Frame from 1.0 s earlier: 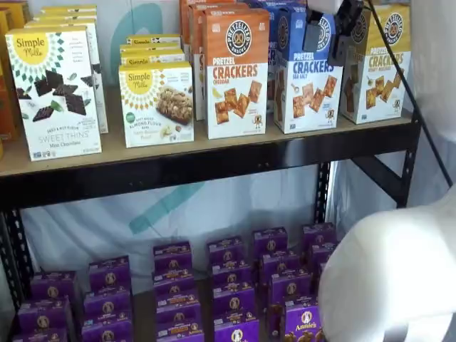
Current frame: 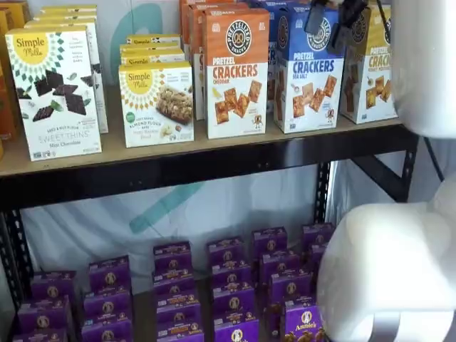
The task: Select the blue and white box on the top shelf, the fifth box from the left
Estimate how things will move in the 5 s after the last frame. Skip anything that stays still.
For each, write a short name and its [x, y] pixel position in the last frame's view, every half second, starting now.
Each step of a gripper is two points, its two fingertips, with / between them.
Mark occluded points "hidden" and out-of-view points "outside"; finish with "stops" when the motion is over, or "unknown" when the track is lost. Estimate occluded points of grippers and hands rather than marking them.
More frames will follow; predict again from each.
robot gripper: [310, 33]/[333, 53] [310, 9]/[318, 28] [308, 0]/[311, 16] [306, 3]/[310, 20] [305, 6]/[310, 23] [306, 7]/[311, 24] [307, 11]/[313, 28] [309, 16]/[315, 32] [310, 21]/[317, 36] [311, 25]/[318, 40] [312, 30]/[320, 44]

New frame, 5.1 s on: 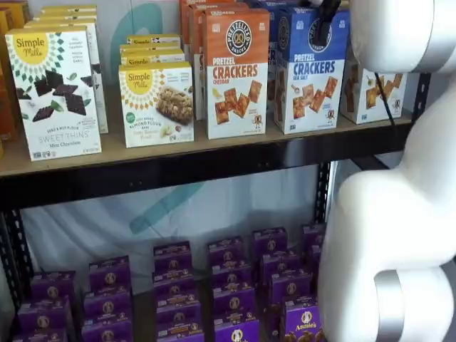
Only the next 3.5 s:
blue and white pretzel crackers box: [311, 70] [311, 70] [311, 70] [311, 70] [316, 68] [323, 73] [330, 85] [339, 107]
robot gripper: [313, 31]/[320, 45] [314, 38]/[319, 47] [315, 38]/[320, 47] [315, 38]/[320, 46] [319, 36]/[324, 43] [327, 38]/[332, 46] [335, 47]/[341, 56] [344, 68]/[350, 78]

